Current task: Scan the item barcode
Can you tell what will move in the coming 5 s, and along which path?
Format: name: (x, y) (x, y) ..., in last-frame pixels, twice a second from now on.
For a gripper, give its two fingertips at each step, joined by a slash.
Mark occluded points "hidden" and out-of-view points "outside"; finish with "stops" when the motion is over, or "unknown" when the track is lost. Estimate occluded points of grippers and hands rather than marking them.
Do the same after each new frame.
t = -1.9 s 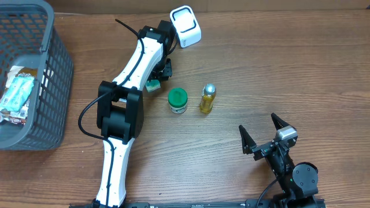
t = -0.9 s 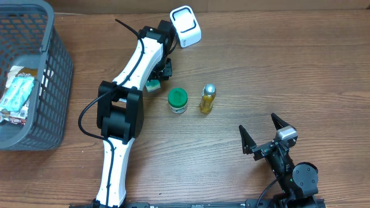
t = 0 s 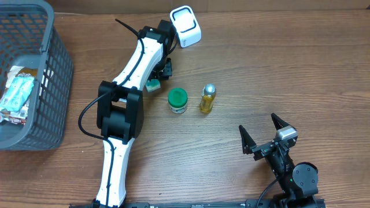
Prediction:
small teal tissue packet: (152, 84) (154, 84) (169, 75) (181, 76) (177, 80) (177, 81) (185, 84) stops
robot's left gripper: (151, 79)/(159, 79) (158, 82)/(158, 82) (168, 70)/(169, 70) (178, 75)/(178, 75) (174, 79)/(175, 79) (169, 80)/(173, 78) (163, 81)/(168, 79) (127, 48)/(139, 48) (41, 46)/(79, 44) outside/(17, 20) outside

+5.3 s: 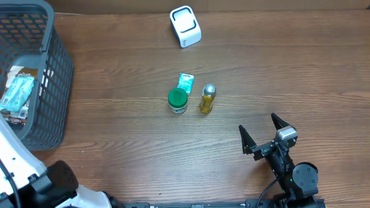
brown and white snack bag: (20, 95) (20, 95) (20, 95) (20, 95) (19, 94) (3, 51) (6, 34) (74, 45) (126, 62) (145, 87) (150, 103)
long teal wipes pack: (17, 94) (17, 94) (17, 94) hidden (16, 92) hidden hidden hidden (118, 64) (144, 88) (150, 104)
robot's left gripper: outside outside/(19, 70) (7, 93)/(38, 87) (13, 99)/(40, 95) (22, 95)/(23, 94) outside outside (72, 52)/(73, 52) (121, 65)/(123, 65) (144, 87)/(145, 87) (145, 107)/(146, 107)

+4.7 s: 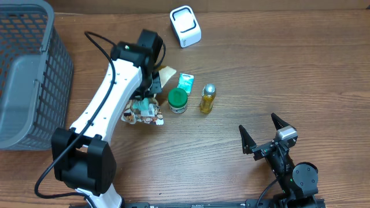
brown and white snack bag: (147, 95) (151, 108) stops
long teal wipes pack: (147, 97) (152, 108) stops
robot's left gripper: (144, 95)/(145, 95) (148, 110)/(153, 108) (144, 116)/(166, 110) (116, 84)/(144, 76) (106, 84)/(134, 75) stops

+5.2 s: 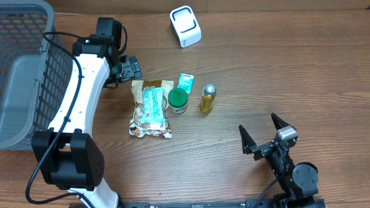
robot's right gripper: (242, 126)/(270, 115) (242, 126)/(270, 115) (242, 126)/(270, 115) (242, 126)/(270, 115) (242, 126)/(270, 115) (242, 126)/(270, 115) (242, 126)/(270, 115) (242, 126)/(270, 115) (243, 126)/(270, 115) (244, 126)/(271, 117) (270, 109)/(302, 106)

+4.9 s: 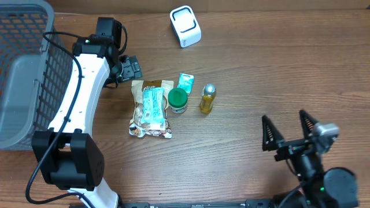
robot's right gripper: (267, 115)/(299, 110) (258, 83)/(292, 88) (223, 79)/(248, 86) (207, 86)/(234, 97) (202, 82)/(230, 92) (201, 80)/(228, 90) (196, 74)/(222, 84) (192, 87)/(217, 95) (201, 94)/(217, 99) (205, 96)/(216, 98) (199, 93)/(227, 96)

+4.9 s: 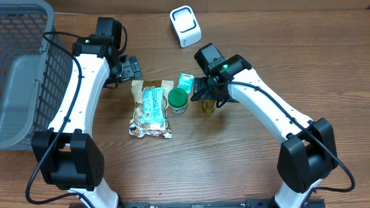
yellow bottle with silver cap: (210, 99) (210, 98) (210, 98) (210, 98) (214, 97) (221, 97) (217, 101) (213, 101) (214, 101) (221, 99) (235, 78)
robot's right gripper: (200, 94)/(228, 97) (198, 92)/(226, 96) (200, 91)/(227, 95) (203, 92)/(223, 96) (207, 94)/(219, 96) (218, 89)/(228, 92) (224, 92)/(229, 95) (222, 92)/(225, 93) (221, 91)/(224, 93) (222, 93)/(227, 95) (234, 82)/(242, 82)

